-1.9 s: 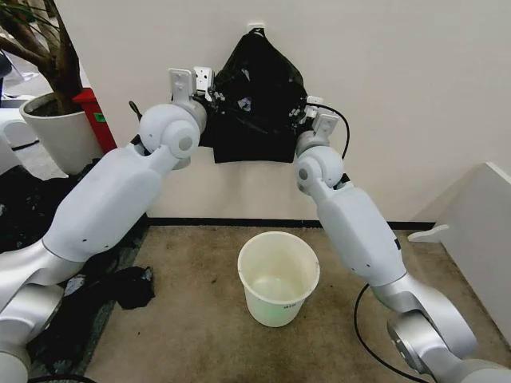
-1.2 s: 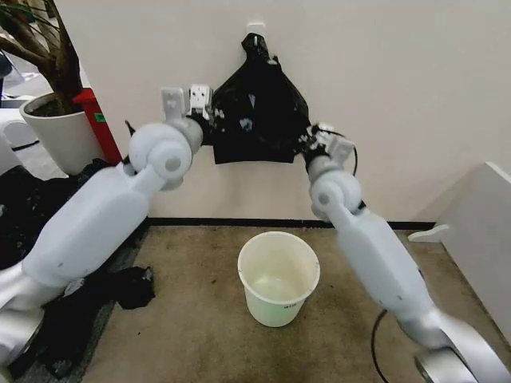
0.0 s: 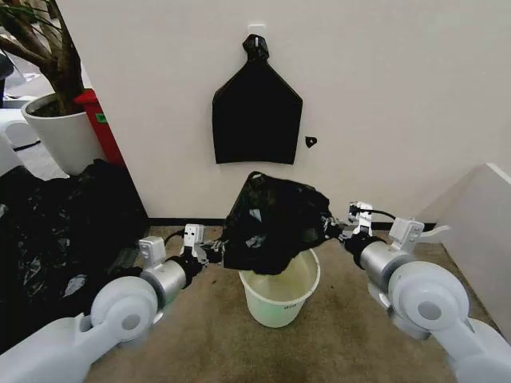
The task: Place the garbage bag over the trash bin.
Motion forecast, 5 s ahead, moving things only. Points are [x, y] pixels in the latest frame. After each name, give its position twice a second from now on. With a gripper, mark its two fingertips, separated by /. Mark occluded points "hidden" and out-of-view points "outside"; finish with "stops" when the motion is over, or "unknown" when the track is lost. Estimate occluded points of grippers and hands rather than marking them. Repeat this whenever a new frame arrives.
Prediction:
black garbage bag: [274, 223] [291, 228] [284, 244] [272, 263] [277, 274] [281, 284] [279, 284] [277, 284] [276, 285] [273, 285] [270, 284]
robot's left gripper: [231, 235]/[231, 235] [271, 205]/[271, 205] [270, 228]/[271, 228] [226, 270]/[226, 270] [224, 286]/[224, 286] [240, 276]/[240, 276] [227, 289]/[227, 289] [236, 275]/[236, 275] [235, 277]/[235, 277] [217, 281]/[229, 282] [200, 285]/[226, 288]
robot's right gripper: [321, 211]/[320, 211] [325, 206]/[325, 206] [310, 237]/[310, 237] [321, 262]/[321, 262] [318, 291]/[318, 291] [324, 290]/[324, 290] [316, 289]/[316, 289] [315, 287]/[315, 287] [315, 288]/[315, 288] [324, 291]/[311, 286] [334, 293]/[308, 285]

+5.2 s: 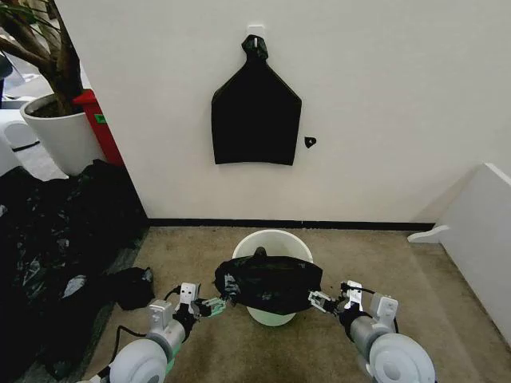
black garbage bag: [270, 283] [272, 284] [274, 284] [274, 284] [274, 284] [274, 284] [274, 284] [274, 284] [272, 283] [265, 274] [260, 251]
pale green trash bin: [272, 276] [274, 277] [275, 278] [275, 278] [275, 278] [275, 278] [275, 278] [275, 278] [275, 276] [276, 267] [279, 256]
robot's left gripper: [200, 286]/[227, 289] [197, 285]/[224, 289] [196, 287]/[224, 292] [168, 255]/[200, 260] [138, 221]/[175, 236] [110, 242]/[152, 254] [90, 246]/[135, 254] [88, 250]/[134, 257] [90, 251]/[136, 258] [96, 254]/[141, 261] [103, 254]/[147, 262]
robot's right gripper: [336, 295]/[309, 286] [340, 291]/[317, 279] [338, 283]/[318, 273] [363, 240]/[338, 237] [353, 207]/[328, 212] [314, 210]/[295, 220] [296, 222]/[279, 234] [293, 237]/[279, 249] [287, 239]/[282, 243] [290, 238]/[290, 238] [306, 236]/[306, 236]

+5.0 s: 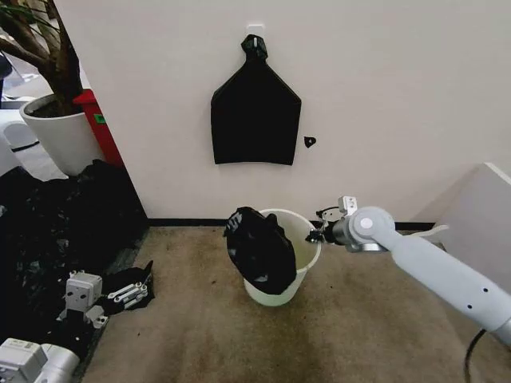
black garbage bag: [260, 251] [247, 244] [253, 258] [253, 262] [252, 266] stops
pale green trash bin: [279, 256] [273, 259] [277, 270] [277, 272] [276, 274] stops
robot's left gripper: [103, 254]/[147, 262] [106, 249]/[150, 258] [108, 249]/[152, 257] [108, 250]/[151, 258] [106, 249]/[150, 257] [107, 250]/[151, 259] [106, 251]/[150, 260] [106, 250]/[150, 259] [113, 249]/[157, 259] [146, 254]/[181, 267] [170, 253]/[202, 261]
robot's right gripper: [306, 236]/[306, 236] [305, 250]/[305, 250] [310, 266]/[310, 266] [312, 269]/[307, 265] [335, 259]/[314, 249] [304, 247]/[279, 241] [285, 255]/[266, 246] [274, 256]/[266, 252] [271, 255]/[271, 255] [276, 247]/[276, 247] [273, 245]/[273, 245]

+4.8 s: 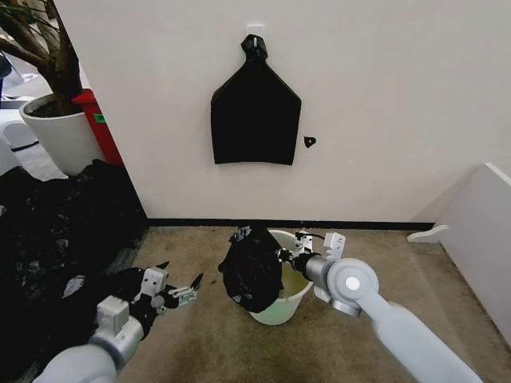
robot's left gripper: [167, 264]/[199, 274] [194, 249]/[222, 254] [217, 251]/[245, 254] [225, 255]/[252, 258] [232, 262]/[259, 264] [233, 266]/[260, 266] [236, 268]/[261, 268] [243, 269]/[253, 269] [249, 270]/[249, 270] stops
robot's right gripper: [274, 248]/[274, 248] [276, 245]/[276, 245] [277, 245]/[277, 245] [276, 246]/[276, 246] [277, 247]/[277, 247] [280, 248]/[280, 248] [281, 249]/[281, 249] [282, 249]/[282, 249] [287, 246]/[285, 245] [287, 258]/[274, 255] [289, 264]/[271, 259]

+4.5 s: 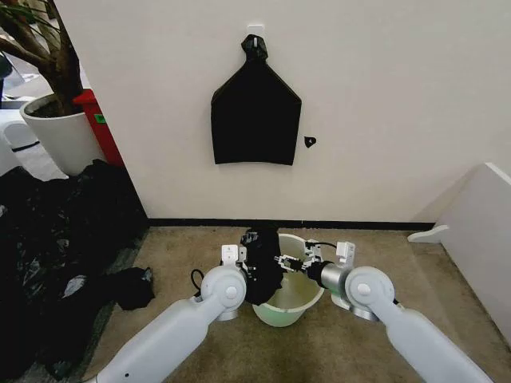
robot's left gripper: [248, 271]/[248, 271] [248, 271]/[248, 271] [249, 271]/[249, 271] [250, 271]/[250, 271] [247, 272]/[247, 272] [244, 268]/[248, 267] [231, 256]/[250, 255] [205, 249]/[233, 247] [190, 251]/[219, 249] stops
robot's right gripper: [287, 258]/[274, 255] [289, 264]/[271, 259] [280, 262]/[273, 260] [289, 255]/[289, 255] [296, 247]/[296, 247] [295, 248]/[295, 248] [295, 250]/[291, 249] [287, 254]/[278, 248] [291, 261]/[274, 248] [276, 258]/[268, 251] [273, 256]/[273, 256]

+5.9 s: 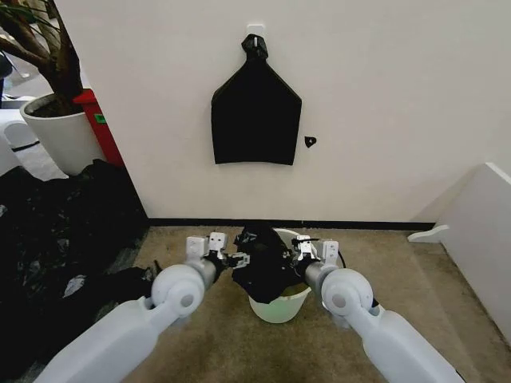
black garbage bag: [265, 263] [267, 262] [267, 261] [268, 258] [269, 249] [270, 224] [269, 207] [267, 206] [260, 205] [258, 206] [259, 209]
pale green trash bin: [279, 274] [279, 274] [279, 274] [279, 278] [275, 267] [274, 231] [267, 208] [262, 206] [249, 206] [247, 207] [252, 207]
robot's left gripper: [221, 250]/[249, 252] [235, 258]/[258, 260] [240, 263]/[248, 263] [243, 264]/[244, 264] [242, 254]/[243, 254] [235, 211]/[236, 211] [225, 197]/[227, 197] [222, 195]/[223, 195] [205, 198]/[207, 198] [203, 195]/[204, 195] [208, 196]/[210, 196]
robot's right gripper: [280, 249]/[280, 249] [282, 248]/[282, 248] [283, 248]/[283, 248] [286, 249]/[285, 249] [290, 244]/[290, 244] [299, 218]/[299, 218] [322, 224]/[321, 224] [326, 226]/[325, 225] [333, 208]/[317, 210] [354, 215]/[329, 215] [336, 230]/[321, 223]

